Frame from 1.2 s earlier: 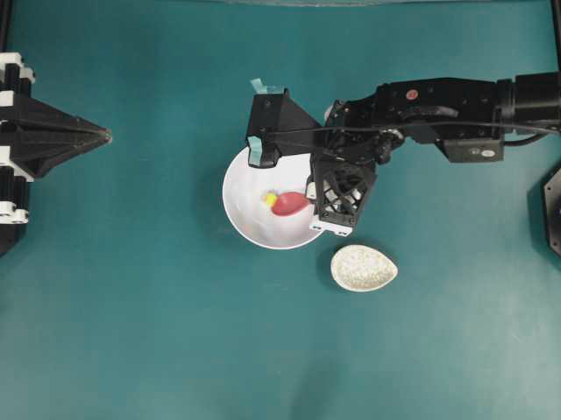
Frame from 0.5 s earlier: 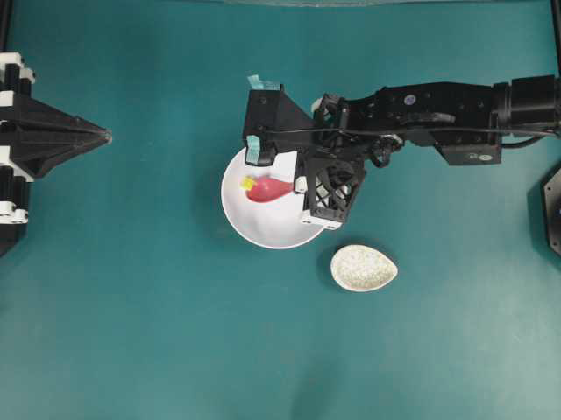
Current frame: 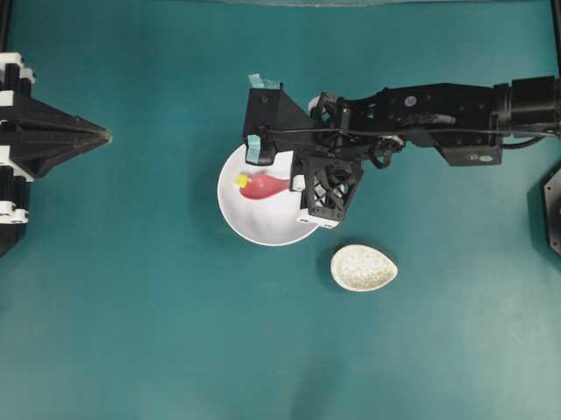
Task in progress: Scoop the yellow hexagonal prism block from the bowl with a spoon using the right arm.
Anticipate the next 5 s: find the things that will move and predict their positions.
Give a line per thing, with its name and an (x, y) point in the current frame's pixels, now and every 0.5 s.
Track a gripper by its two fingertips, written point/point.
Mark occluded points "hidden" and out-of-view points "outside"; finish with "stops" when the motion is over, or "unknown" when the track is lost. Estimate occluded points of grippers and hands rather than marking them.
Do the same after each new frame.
red spoon: (273, 186) (271, 186) (271, 187) (274, 191) (282, 193) (287, 191) (292, 189) (290, 184) (288, 177) (285, 167) (284, 158)
yellow hexagonal block: (241, 180) (250, 182) (251, 184) (253, 188) (260, 190) (265, 189) (270, 187) (267, 181) (264, 175) (260, 165) (257, 156)
robot's right gripper: (291, 194)/(294, 165) (294, 195)/(298, 166) (294, 198)/(298, 169) (297, 204)/(300, 176) (304, 205)/(307, 176) (313, 204)/(316, 175) (316, 202)/(319, 173) (316, 198)/(319, 167) (316, 191)/(319, 160) (316, 182)/(319, 149) (313, 173)/(316, 138)

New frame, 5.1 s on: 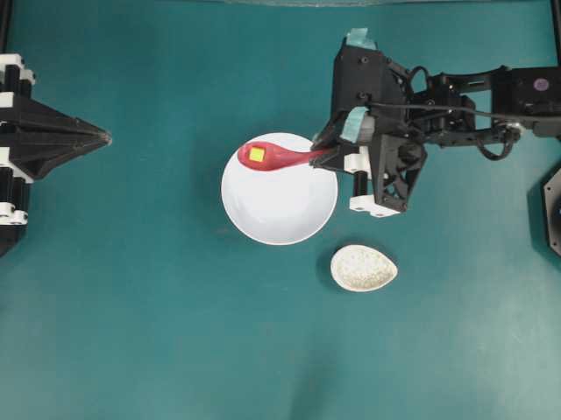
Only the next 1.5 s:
red spoon: (284, 156) (290, 149) (296, 144) (297, 141)
yellow hexagonal block: (257, 154) (263, 148) (268, 142) (269, 139)
robot's right gripper: (314, 172)/(317, 137) (321, 168)/(323, 133) (331, 159)/(333, 122) (331, 158)/(333, 121)

